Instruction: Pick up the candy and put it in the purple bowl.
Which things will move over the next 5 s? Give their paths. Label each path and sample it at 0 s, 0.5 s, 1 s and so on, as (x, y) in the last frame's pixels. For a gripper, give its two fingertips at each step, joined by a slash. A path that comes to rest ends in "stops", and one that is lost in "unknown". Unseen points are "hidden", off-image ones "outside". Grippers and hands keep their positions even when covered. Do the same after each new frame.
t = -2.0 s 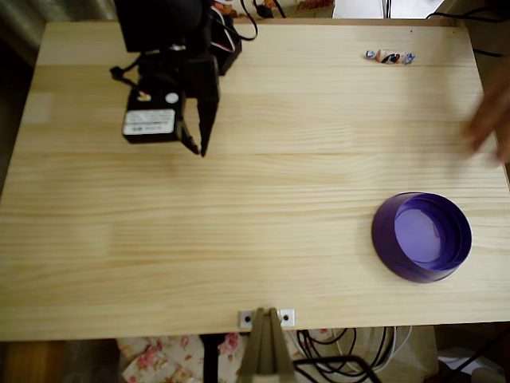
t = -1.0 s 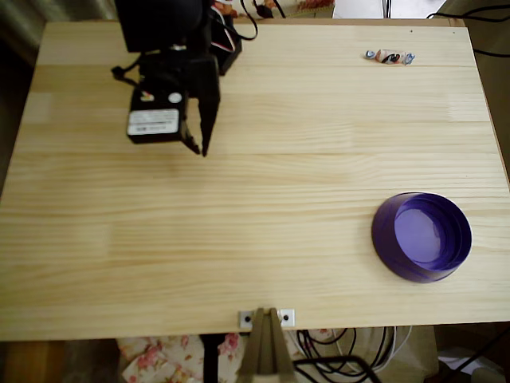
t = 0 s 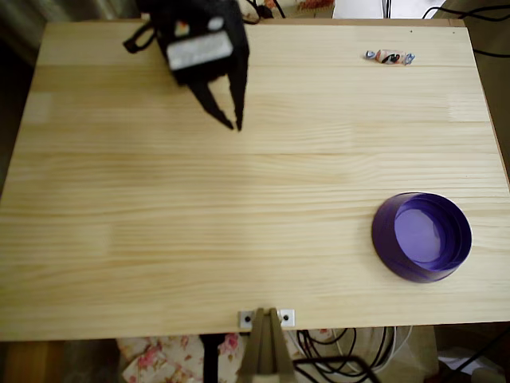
gripper: (237, 130)/(237, 130) (349, 71)/(349, 71) (426, 42)/(426, 42) (420, 34)/(419, 36) (413, 38)/(406, 51) (405, 38)/(393, 57) (404, 41)/(392, 59) (402, 46)/(392, 64) (398, 44)/(389, 60) (391, 48)/(385, 59) (397, 48)/(391, 57)

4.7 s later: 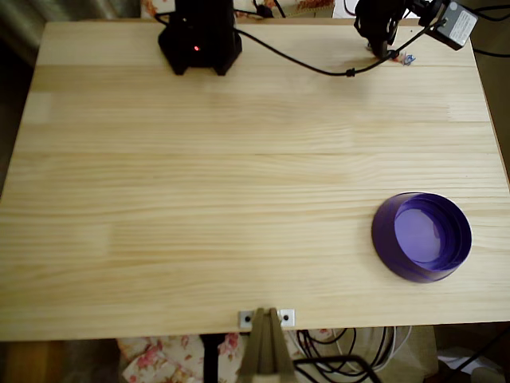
wrapped candy: (390, 54) (399, 52) (407, 51) (431, 71) (477, 138) (462, 200) (443, 223) (428, 235) (426, 231) (422, 231) (421, 233)
gripper: (391, 48)/(385, 58) (397, 47)/(393, 54) (393, 44)/(389, 51) (437, 66)/(432, 74) (494, 132)/(486, 141) (472, 196)/(463, 202) (450, 231)/(440, 237) (439, 230)/(426, 237) (434, 227)/(415, 237) (417, 190)/(417, 190) (332, 168)/(332, 168)

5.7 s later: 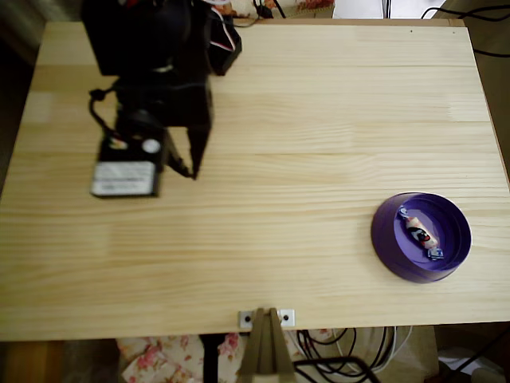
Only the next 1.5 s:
gripper: (192, 178)/(192, 178) (178, 164)/(178, 164) (173, 158)/(173, 158) (173, 158)/(173, 158)

